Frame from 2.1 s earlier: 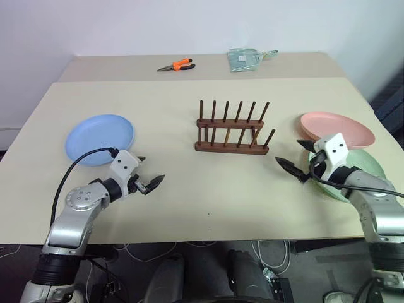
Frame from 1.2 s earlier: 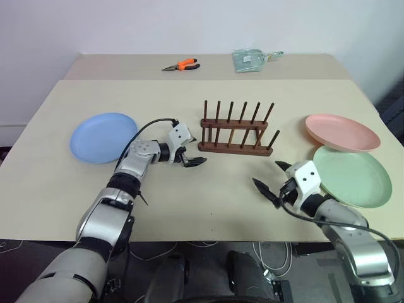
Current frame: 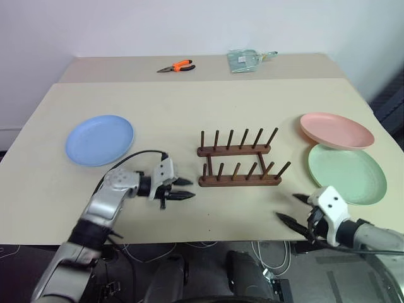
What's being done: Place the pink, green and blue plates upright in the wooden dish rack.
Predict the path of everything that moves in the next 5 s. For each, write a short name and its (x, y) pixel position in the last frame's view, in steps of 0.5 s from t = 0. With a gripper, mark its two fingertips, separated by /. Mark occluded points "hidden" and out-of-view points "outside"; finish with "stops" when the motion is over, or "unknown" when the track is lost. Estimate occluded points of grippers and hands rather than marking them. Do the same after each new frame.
wooden dish rack: (241, 161) (240, 152) (240, 141) (239, 136) stops
pink plate: (340, 132) (340, 132) (340, 132) (341, 124) (332, 104) (283, 86) (280, 103) (276, 115) stops
green plate: (350, 175) (350, 175) (350, 175) (350, 175) (350, 175) (350, 175) (349, 173) (349, 171) (359, 170) (359, 164) (345, 126)
left gripper: (196, 194)/(193, 183) (208, 190)/(206, 186) (221, 173)/(219, 168) (227, 167)/(223, 162) (225, 168)/(222, 164) (223, 168)/(220, 163) (228, 172)/(225, 168) (232, 177)/(230, 172) (231, 180)/(229, 174) (232, 179)/(230, 174) (224, 176)/(221, 171)
right gripper: (275, 212)/(292, 194) (290, 190)/(298, 176) (317, 159)/(324, 142) (332, 141)/(336, 132) (323, 126)/(323, 123) (279, 96)/(287, 92) (290, 144)/(302, 137) (305, 189)/(320, 179) (326, 182)/(333, 173) (329, 173)/(335, 165) (322, 126)/(326, 121)

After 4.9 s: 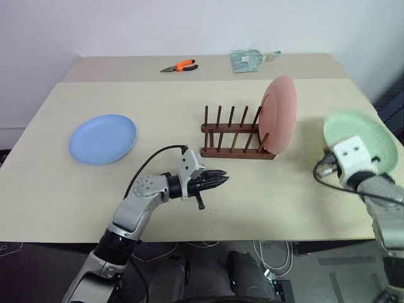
green plate: (360, 143) (284, 58) (247, 89) (246, 114) stops
blue plate: (102, 140) (102, 140) (102, 140) (102, 140) (106, 134) (124, 108) (172, 71) (179, 56) (198, 54) (221, 83) (213, 114)
left gripper: (229, 177)/(227, 172) (203, 169)/(200, 165) (190, 169)/(186, 163) (167, 164)/(157, 152) (73, 141)/(66, 128) (100, 121)/(94, 113) (139, 77)/(136, 71) (69, 17)/(64, 13) (98, 76)/(81, 81) (181, 155)/(165, 143) (186, 158)/(171, 146)
right gripper: (330, 150)/(333, 145) (290, 27)/(297, 26) (249, 58)/(257, 58) (243, 61)/(256, 57) (199, 88)/(227, 56) (185, 123)/(205, 85) (190, 107)/(192, 91) (182, 98)/(181, 92) (192, 79)/(198, 76) (214, 78)/(220, 78) (201, 82)/(225, 74)

